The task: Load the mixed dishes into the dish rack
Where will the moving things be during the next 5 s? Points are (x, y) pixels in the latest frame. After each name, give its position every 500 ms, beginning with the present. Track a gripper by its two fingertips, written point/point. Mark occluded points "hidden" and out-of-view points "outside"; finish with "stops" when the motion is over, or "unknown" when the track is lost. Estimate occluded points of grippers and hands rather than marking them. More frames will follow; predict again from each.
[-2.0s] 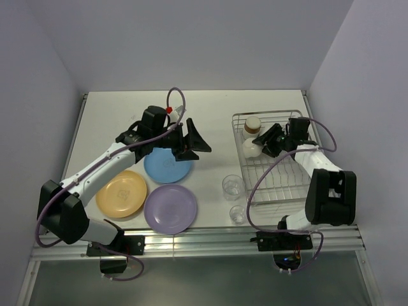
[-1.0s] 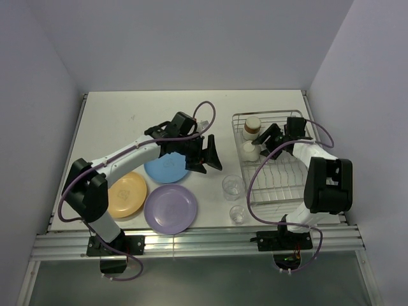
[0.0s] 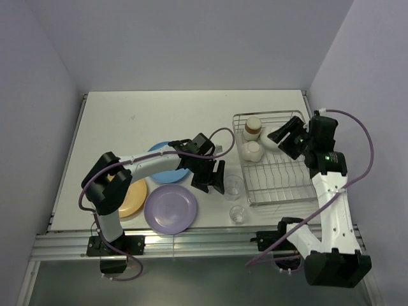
large clear glass: (233, 187) (233, 187) (233, 187) (229, 185) (220, 146) (223, 115) (218, 112) (221, 112) (247, 121) (293, 140) (293, 145)
robot's left gripper: (208, 191)/(223, 192) (212, 188)/(227, 188) (215, 182)/(230, 182) (213, 187)/(216, 187) (207, 156)/(208, 156) (220, 122)/(220, 122) (218, 122)/(218, 121) (219, 121)/(218, 119) (212, 137)/(213, 118) (206, 144)/(220, 139) (208, 169)/(223, 173)
robot's right gripper: (269, 135)/(279, 145) (267, 147)/(278, 156) (271, 147)/(281, 157) (273, 149)/(284, 159) (256, 140)/(265, 149) (250, 120)/(251, 129) (244, 110)/(245, 121) (225, 105)/(227, 112) (273, 97)/(282, 109) (292, 135)/(306, 146) (294, 137)/(308, 146)

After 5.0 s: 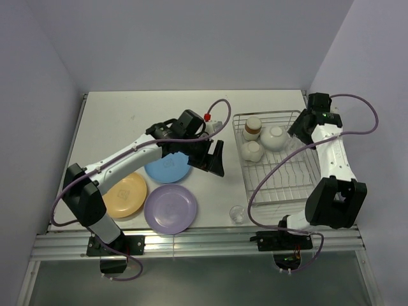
small clear glass: (238, 214) (238, 214) (238, 214) (238, 214) (241, 214) (244, 217) (247, 217) (251, 217) (253, 216) (255, 217) (259, 218)
robot's left gripper: (208, 169)/(223, 174) (213, 182)/(227, 188) (219, 195)/(233, 203) (217, 205)/(231, 213) (218, 209)/(231, 215) (222, 207)/(235, 213) (223, 210)/(233, 217) (234, 204)/(242, 214) (236, 208)/(243, 219) (242, 207)/(247, 218) (250, 207)/(253, 214)
robot's right gripper: (294, 137)/(308, 146) (291, 140)/(304, 149) (288, 139)/(302, 148) (295, 130)/(310, 142) (292, 133)/(306, 146) (291, 135)/(305, 148) (289, 136)/(304, 148) (289, 139)/(304, 151) stops

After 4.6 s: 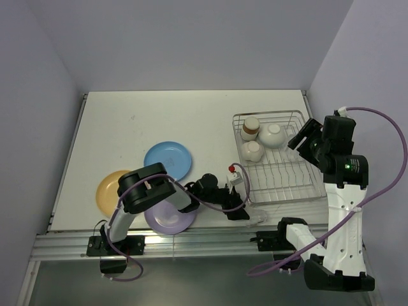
small clear glass: (256, 217) (260, 218) (255, 218) (233, 211) (237, 160) (242, 150) (238, 146) (239, 142) (265, 141) (295, 175) (301, 185)
robot's left gripper: (245, 206)/(250, 217) (252, 211)/(253, 214) (247, 219)/(247, 219) (224, 203)/(224, 203) (226, 154)/(226, 155) (231, 145)/(231, 145) (227, 142)/(227, 142) (225, 137)/(226, 142) (196, 144)/(211, 145) (192, 160)/(207, 162) (190, 156)/(206, 160)
robot's right gripper: (291, 142)/(307, 153) (290, 140)/(306, 150) (290, 139)/(307, 150) (272, 145)/(287, 154) (247, 126)/(251, 137) (243, 132)/(243, 142) (242, 139)/(242, 148) (243, 135)/(241, 144) (266, 130)/(273, 139) (295, 167)/(307, 176) (300, 178)/(311, 187)

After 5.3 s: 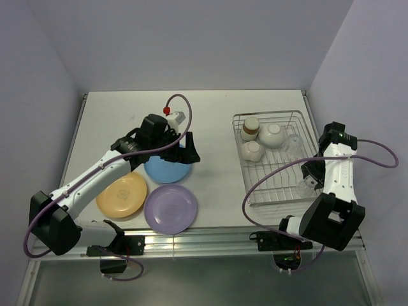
small clear glass: (306, 186) (305, 185) (291, 189) (284, 192) (279, 194) (278, 194) (278, 194) (278, 190) (280, 178) (274, 165) (247, 153)
robot's left gripper: (181, 156)/(199, 158) (169, 155)/(189, 158) (166, 159)/(186, 162) (164, 163)/(185, 166) (169, 164)/(189, 166) (172, 161)/(193, 163) (174, 161)/(194, 163) (174, 162)/(193, 164) (175, 161)/(195, 164) (211, 145)/(222, 144) (222, 154)/(225, 144)
robot's right gripper: (307, 180)/(316, 189) (304, 181)/(313, 191) (295, 173)/(310, 191) (289, 160)/(304, 178) (278, 170)/(294, 186) (272, 180)/(287, 193) (271, 178)/(287, 190) (268, 183)/(277, 190) (274, 189)/(274, 189) (269, 161)/(269, 161) (248, 145)/(248, 145)

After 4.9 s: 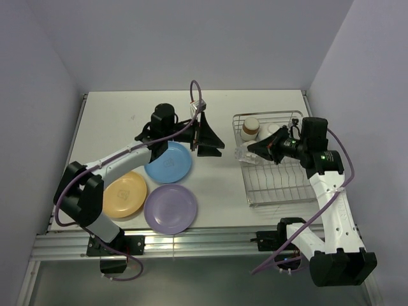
small clear glass: (247, 154) (242, 146) (235, 148) (229, 152) (235, 143) (241, 140) (244, 144) (243, 142) (238, 138) (232, 129) (229, 123)
robot's left gripper: (221, 154)/(225, 146) (226, 155)/(227, 143) (229, 155)/(231, 141) (229, 151)/(230, 143) (233, 145)/(236, 139) (235, 137)/(244, 137) (241, 139)/(250, 141) (240, 140)/(248, 138) (233, 144)/(235, 134) (229, 129)/(230, 117) (224, 129)/(225, 117)
robot's right gripper: (249, 147)/(249, 147) (243, 138)/(243, 138) (236, 139)/(236, 139) (233, 144)/(233, 144) (237, 128)/(246, 145) (286, 124)/(302, 140) (278, 141)/(295, 158) (268, 146)/(285, 161) (257, 144)/(271, 157) (244, 130)/(258, 142) (233, 125)/(235, 146)

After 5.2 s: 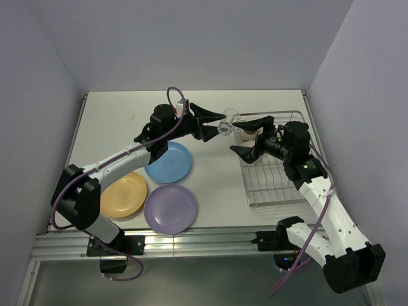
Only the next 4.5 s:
small clear glass: (228, 122) (229, 122) (229, 121) (230, 121) (231, 124) (253, 132) (265, 140) (263, 137) (262, 135) (255, 123)
robot's left gripper: (225, 128)/(225, 116) (225, 128)/(225, 116) (226, 127)/(226, 116) (226, 127)/(226, 116) (228, 135)/(228, 113) (198, 138)/(204, 117) (183, 128)/(195, 114) (211, 130)/(223, 123) (228, 126)/(227, 118) (240, 124)/(235, 115)
robot's right gripper: (234, 124)/(231, 145) (231, 116)/(227, 135) (229, 116)/(226, 131) (229, 116)/(226, 131) (229, 118)/(226, 132) (258, 126)/(253, 138) (265, 141)/(259, 153) (264, 135)/(258, 148) (262, 129)/(255, 142) (258, 114)/(251, 129)

